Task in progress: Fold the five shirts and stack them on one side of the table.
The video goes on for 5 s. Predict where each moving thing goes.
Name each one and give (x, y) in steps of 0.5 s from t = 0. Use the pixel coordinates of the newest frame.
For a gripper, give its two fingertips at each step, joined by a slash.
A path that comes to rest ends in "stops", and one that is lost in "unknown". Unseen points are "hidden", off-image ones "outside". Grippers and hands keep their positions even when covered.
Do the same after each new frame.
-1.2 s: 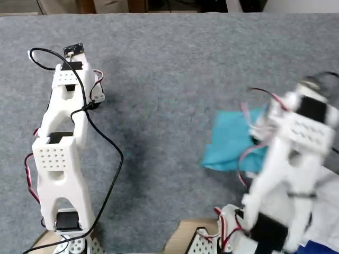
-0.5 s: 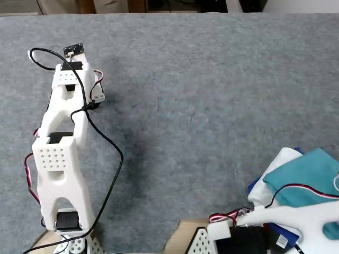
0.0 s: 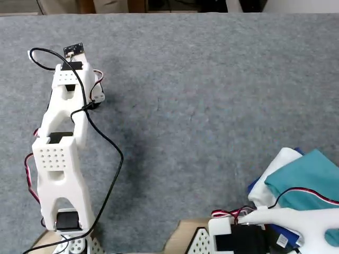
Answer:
left gripper: (92, 107)/(84, 108) (92, 107)/(84, 108) (92, 107)/(84, 108) (94, 104)/(85, 105) (94, 103)/(86, 105) (94, 107)/(85, 108) (90, 125)/(81, 126) (84, 148)/(76, 149) (83, 154)/(75, 155) (82, 161)/(74, 162) (81, 153)/(74, 155)
right gripper: outside outside (271, 112)/(290, 115) (242, 127)/(256, 130) (229, 135)/(239, 136) (222, 146)/(231, 147) (218, 160)/(226, 160) (217, 171)/(225, 171) stops

